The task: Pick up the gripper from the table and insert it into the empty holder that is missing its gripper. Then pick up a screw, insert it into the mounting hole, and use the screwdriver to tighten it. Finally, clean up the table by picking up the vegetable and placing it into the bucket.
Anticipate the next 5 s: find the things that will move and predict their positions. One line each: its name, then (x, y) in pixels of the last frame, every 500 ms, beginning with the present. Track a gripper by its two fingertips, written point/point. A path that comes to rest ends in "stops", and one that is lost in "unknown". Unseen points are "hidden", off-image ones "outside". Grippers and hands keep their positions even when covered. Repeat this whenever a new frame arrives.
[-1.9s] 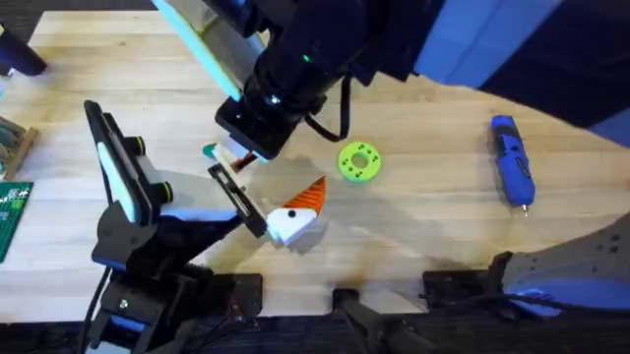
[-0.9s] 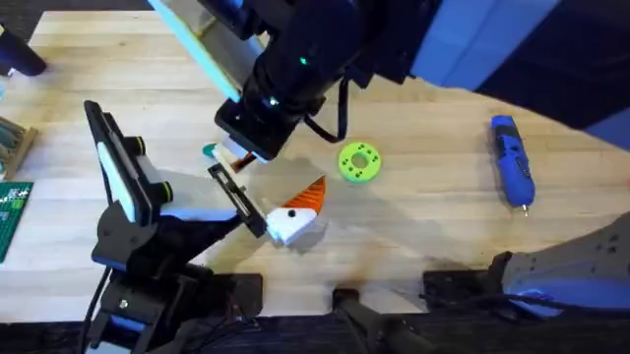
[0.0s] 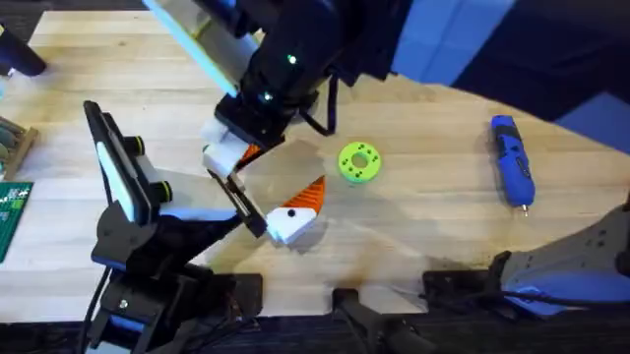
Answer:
small black screw: hidden hidden (237, 144) (237, 144) (239, 146) (247, 157) (255, 167) stops
robot's left gripper: (290, 140)/(326, 179) (290, 140)/(326, 179) (290, 140)/(326, 179) (290, 140)/(326, 179) (291, 141)/(324, 177) (307, 159)/(307, 159) stops
robot's right gripper: (224, 155)/(259, 111) (241, 149)/(280, 106) (280, 151)/(323, 113) (358, 191)/(393, 148) (371, 221)/(392, 162) (360, 220)/(379, 167) (411, 164)/(451, 140) (512, 124)/(571, 123) (491, 150)/(534, 146) (484, 150)/(523, 146) (496, 146)/(507, 145)

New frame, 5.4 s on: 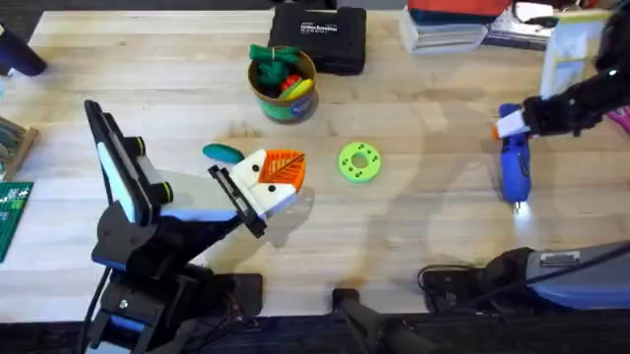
blue electric screwdriver: (515, 154) (564, 108) (495, 58) (348, 44) (276, 55) (246, 68) (243, 70) (244, 74) stops
robot's right gripper: (505, 137)/(516, 136) (563, 85)/(578, 83) (501, 26)/(515, 24) outside (260, 13)/outside (224, 53)/(232, 37) (219, 42)/(227, 26) (219, 56)/(227, 41) (219, 57)/(227, 41) (219, 58)/(227, 42) (217, 62)/(224, 47)

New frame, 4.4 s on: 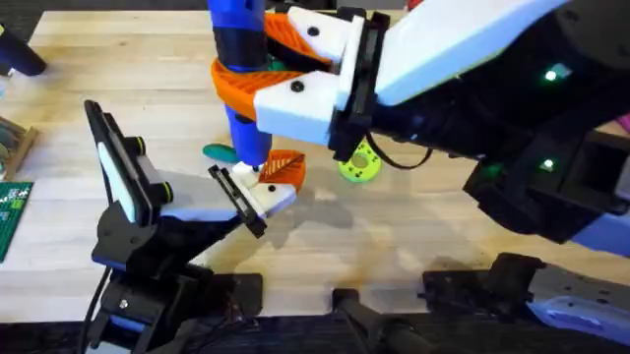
blue electric screwdriver: (245, 75) (242, 75) (238, 77) (264, 56) (292, 33) hidden hidden (432, 117) stops
small black screw: (255, 167) (256, 169) (256, 169) (256, 169) (256, 169) (256, 169) (256, 169) (242, 150) (174, 144) hidden hidden
robot's left gripper: (307, 159)/(307, 159) (307, 159)/(307, 159) (308, 159)/(308, 159) (308, 159)/(308, 159) (308, 159)/(308, 159) (308, 159)/(308, 159) (308, 159)/(308, 159) (290, 140)/(327, 180) (242, 133)/(291, 151) (180, 141)/(237, 130) (205, 158)/(234, 117)
robot's right gripper: (219, 57)/(227, 41) (218, 60)/(225, 45) (216, 63)/(223, 48) outside (342, 44)/(348, 35) (414, 103)/(416, 95) (411, 136)/(418, 94) (398, 120)/(428, 83) (390, 107)/(424, 70) stops

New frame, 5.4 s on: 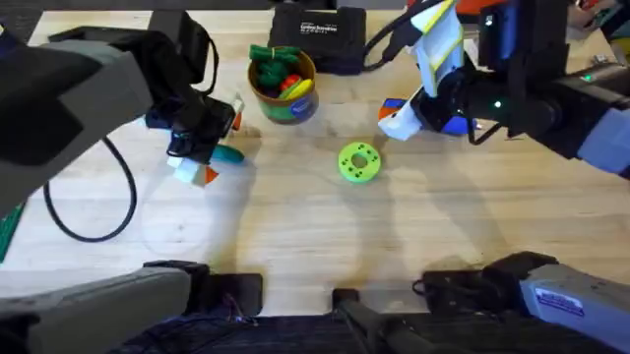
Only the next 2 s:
green toy cucumber: (223, 153) (223, 152) (229, 145) (239, 65) (265, 79)
robot's left gripper: (222, 170)/(239, 129) (233, 167)/(241, 149) (243, 150)/(243, 150) (251, 67)/(251, 67) (263, 82)/(283, 56)

